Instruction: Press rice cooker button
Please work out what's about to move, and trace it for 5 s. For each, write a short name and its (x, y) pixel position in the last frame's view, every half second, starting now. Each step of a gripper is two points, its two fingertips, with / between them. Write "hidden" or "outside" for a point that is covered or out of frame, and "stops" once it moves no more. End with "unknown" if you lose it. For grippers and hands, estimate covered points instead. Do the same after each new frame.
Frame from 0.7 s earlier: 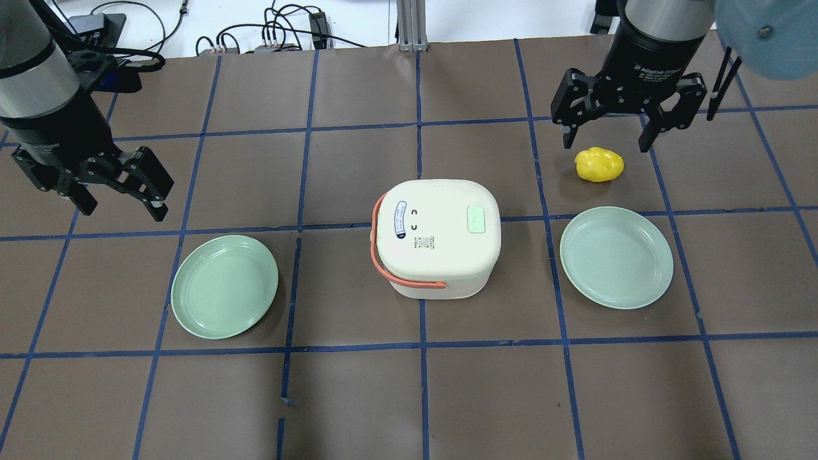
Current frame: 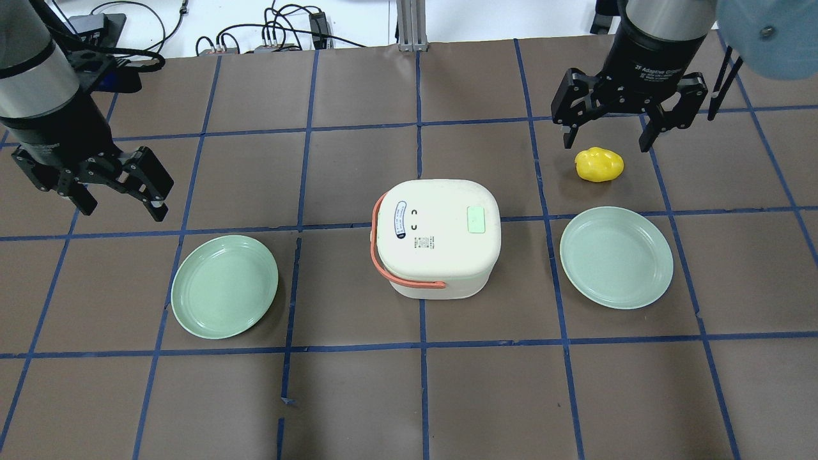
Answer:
robot's right gripper: (570, 142)/(639, 145) (566, 137)/(635, 140) (543, 145)/(612, 147) (480, 164)/(544, 166) (474, 195)/(486, 195) (480, 215)/(480, 215) (478, 215)/(479, 215) (478, 217)/(479, 217) (474, 195)/(482, 196) (477, 148)/(534, 152) (516, 136)/(584, 135)

